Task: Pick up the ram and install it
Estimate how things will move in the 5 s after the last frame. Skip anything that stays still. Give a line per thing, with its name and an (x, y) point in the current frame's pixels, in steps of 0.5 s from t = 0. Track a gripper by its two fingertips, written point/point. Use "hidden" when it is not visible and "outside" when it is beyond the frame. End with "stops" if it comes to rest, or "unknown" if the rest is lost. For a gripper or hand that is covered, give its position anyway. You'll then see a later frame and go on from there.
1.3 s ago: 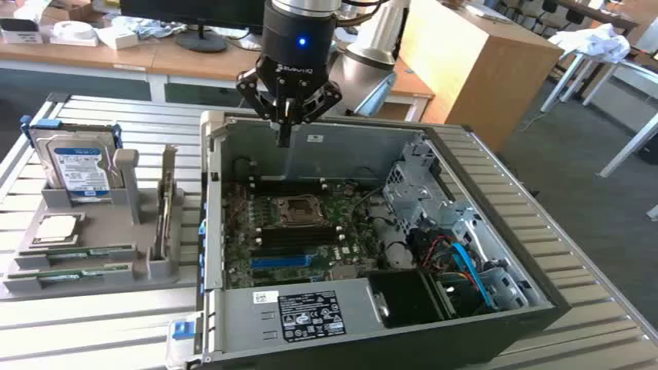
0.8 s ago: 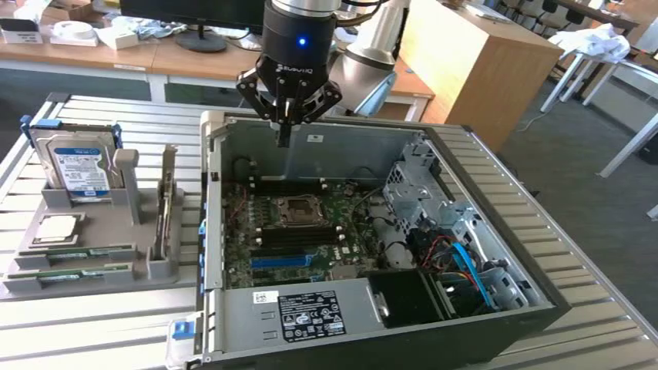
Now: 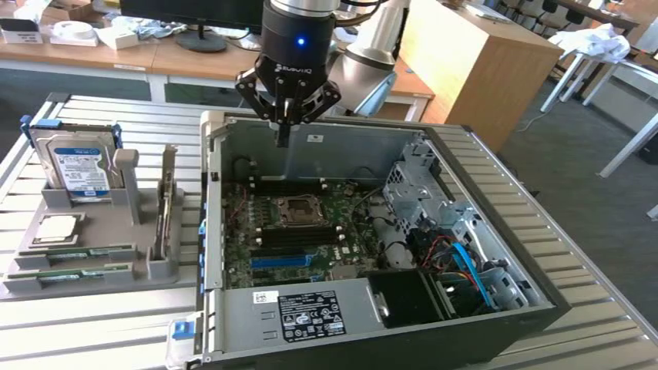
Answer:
gripper: (282, 143)/(282, 143) (279, 143)/(278, 143) (274, 143)/(274, 143) (269, 143)/(269, 143) (263, 143)/(263, 143) (257, 142)/(257, 142) (249, 142)/(249, 142) (241, 142)/(241, 142) (231, 141)/(231, 141) (220, 141)/(220, 141) (209, 140)/(209, 140)

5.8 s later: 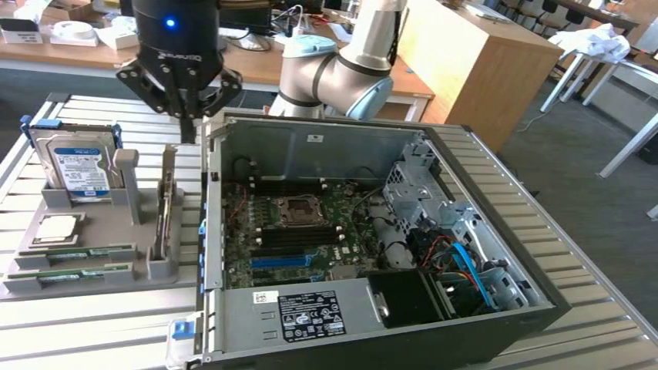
gripper: (192, 139)/(192, 139) (181, 139)/(181, 139) (170, 138)/(170, 138) (158, 138)/(158, 138) (147, 137)/(147, 137) (136, 137)/(136, 137) (125, 136)/(125, 136) (114, 136)/(114, 136) (103, 136)/(103, 135) (93, 135)/(93, 135) (84, 135)/(84, 135)

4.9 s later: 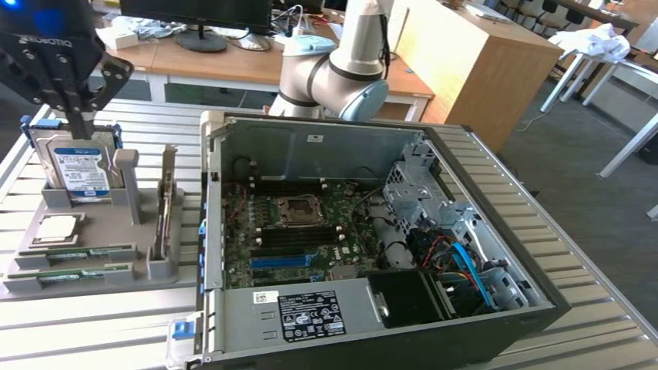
gripper: (86, 135)/(86, 135) (77, 134)/(77, 134) (66, 134)/(66, 134) (58, 134)/(58, 134) (54, 133)/(54, 133) (54, 133)/(54, 133) (53, 134)/(53, 134) (52, 137)/(52, 137) stops

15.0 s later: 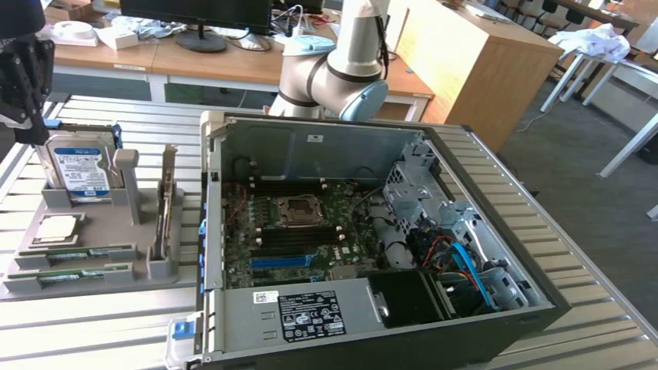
gripper: (36, 141)/(36, 141) (36, 141)/(36, 141) (36, 141)/(36, 141) (36, 141)/(36, 141) (36, 141)/(36, 141) (39, 138)/(33, 145) (40, 136)/(32, 147) (40, 136)/(32, 147) (41, 139)/(33, 150) (42, 142)/(34, 153) (44, 147)/(36, 158)

